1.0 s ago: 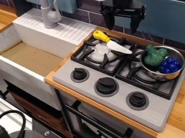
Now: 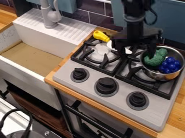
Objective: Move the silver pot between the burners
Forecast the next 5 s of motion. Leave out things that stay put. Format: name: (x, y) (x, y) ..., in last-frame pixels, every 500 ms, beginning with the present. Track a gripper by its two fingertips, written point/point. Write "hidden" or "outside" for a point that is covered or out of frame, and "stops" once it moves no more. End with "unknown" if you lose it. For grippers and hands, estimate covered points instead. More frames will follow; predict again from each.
silver pot: (162, 63) (162, 63) (163, 63) (163, 63) (164, 64) (162, 63) (153, 60) (136, 56) (120, 53) (109, 52) (105, 54)
green toy broccoli: (155, 56) (155, 56) (155, 56) (156, 57) (157, 57) (156, 56) (148, 52) (132, 49) (116, 46) (104, 46) (99, 49)
blue toy grapes: (169, 66) (169, 66) (170, 66) (171, 66) (171, 67) (169, 66) (159, 63) (143, 59) (127, 55) (117, 52) (115, 54)
black robot gripper: (123, 57)/(151, 58) (125, 64)/(152, 61) (128, 69)/(152, 64) (134, 72)/(151, 66) (139, 74)/(150, 69) (140, 72)/(146, 67) (132, 68)/(137, 64) (117, 66)/(121, 62) (103, 64)/(107, 59) (95, 64)/(98, 60) (96, 68)/(99, 63)

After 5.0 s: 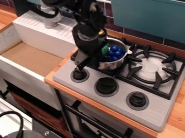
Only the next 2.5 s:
silver pot: (105, 54) (108, 56) (113, 60) (117, 62) (119, 62) (121, 62)
green toy broccoli: (99, 49) (102, 52) (108, 55) (112, 58) (113, 57) (116, 57)
blue toy grapes: (115, 54) (118, 57) (123, 60) (128, 62) (129, 62) (130, 63)
black robot gripper: (96, 68)/(99, 63) (102, 73)/(104, 67) (108, 79)/(111, 70) (109, 85)/(116, 71) (106, 87)/(119, 71) (105, 84)/(118, 69)

